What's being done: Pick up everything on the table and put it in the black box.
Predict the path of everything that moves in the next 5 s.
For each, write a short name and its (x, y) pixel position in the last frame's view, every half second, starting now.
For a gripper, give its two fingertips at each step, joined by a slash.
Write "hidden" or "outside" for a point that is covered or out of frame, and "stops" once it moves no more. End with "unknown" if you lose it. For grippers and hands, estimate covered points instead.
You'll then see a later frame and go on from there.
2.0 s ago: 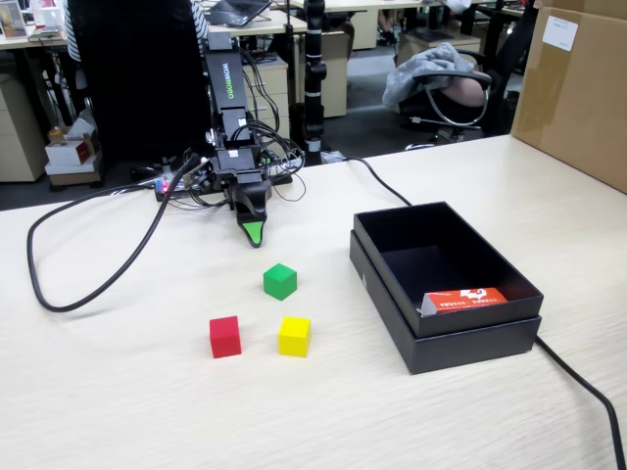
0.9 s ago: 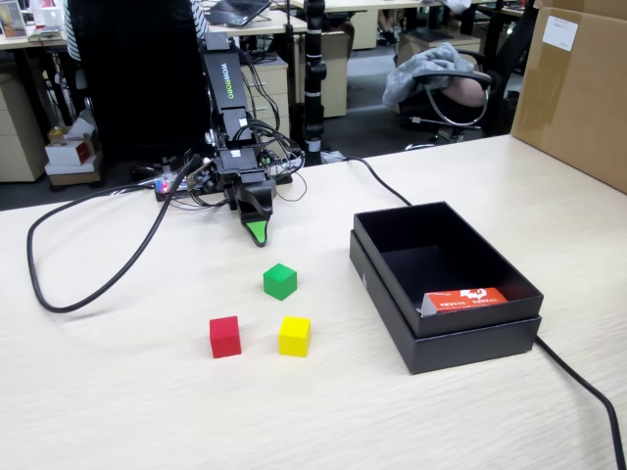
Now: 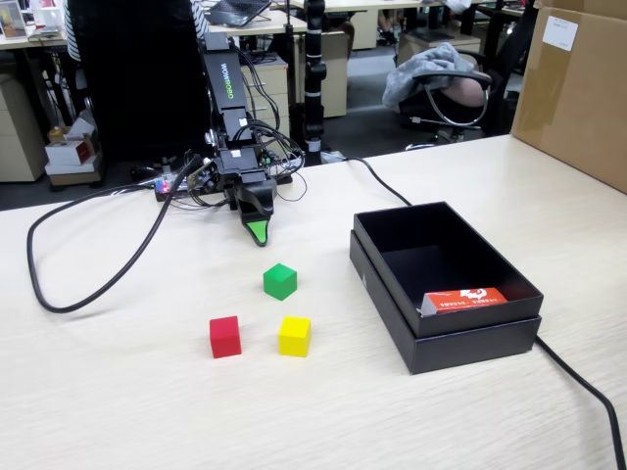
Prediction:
green cube: (280, 282) (280, 282) (280, 282) (280, 282) (280, 282) (280, 282) (280, 282) (280, 281) (279, 280) (315, 227) (398, 219)
black robot gripper: (262, 245)/(262, 240) (262, 245)/(262, 240) (260, 240)/(264, 237) (259, 235)/(266, 234) (258, 230)/(267, 231) (266, 234)/(281, 243) (269, 262)/(288, 285) (272, 277)/(289, 298) (274, 280)/(283, 297) (306, 233)/(321, 242) (386, 222)/(413, 219)

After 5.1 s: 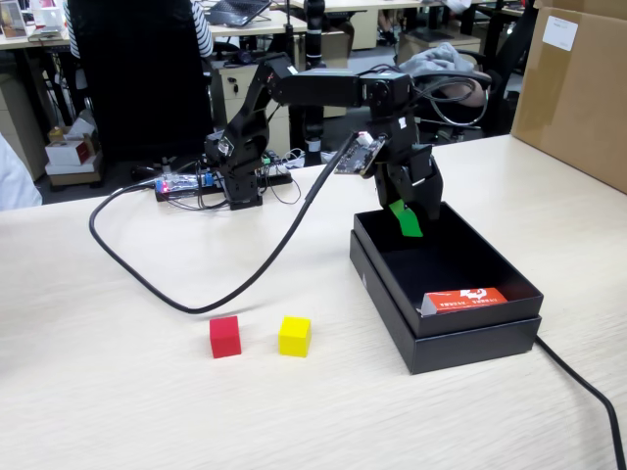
green cube: (415, 221) (411, 259) stops
red cube: (225, 337) (225, 337) (225, 337) (225, 337) (225, 337) (225, 337) (225, 333) (297, 253) (361, 200) (397, 248) (401, 268)
black robot gripper: (404, 223)/(433, 218) (400, 257)/(434, 259) (346, 237)/(373, 239) (223, 234)/(213, 242) (215, 286)/(209, 308) (223, 320)/(219, 352) (224, 331)/(224, 352) (291, 257)/(305, 268) (351, 206)/(377, 209) (388, 248)/(415, 252) (390, 257)/(429, 259)

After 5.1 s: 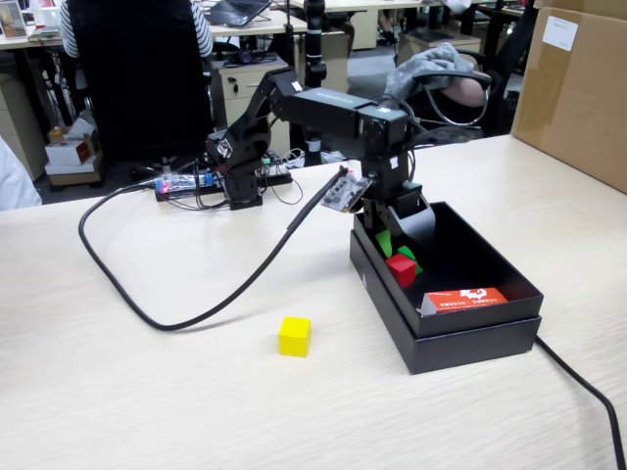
yellow cube: (295, 336) (295, 336) (295, 336) (295, 336) (296, 334) (300, 295) (329, 238) (363, 179) (402, 243) (409, 246) (411, 247)
black robot gripper: (388, 258)/(431, 258) (346, 237)/(370, 233) (295, 259)/(306, 268) (288, 304)/(295, 327) (290, 328)/(294, 350) (295, 295)/(300, 312) (321, 242)/(335, 251) (352, 186)/(377, 188) (391, 243)/(417, 249) (391, 231)/(425, 233) (349, 197)/(379, 183)

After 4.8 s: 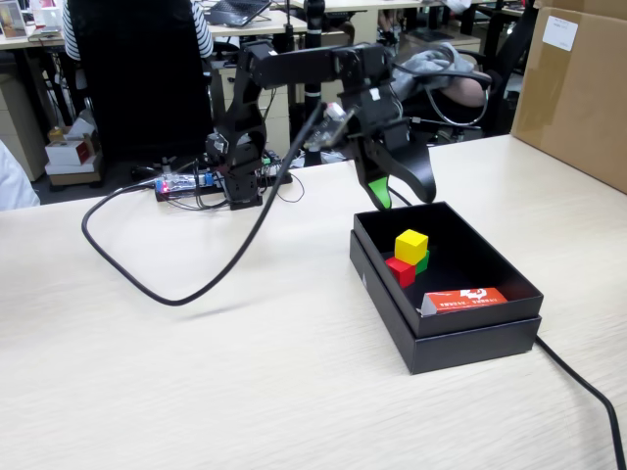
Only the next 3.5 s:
black robot gripper: (386, 210)/(428, 202) (293, 177)/(305, 156) (276, 201)/(283, 178) (259, 225)/(261, 201) (256, 235)/(257, 221) (254, 243)/(254, 237) stops

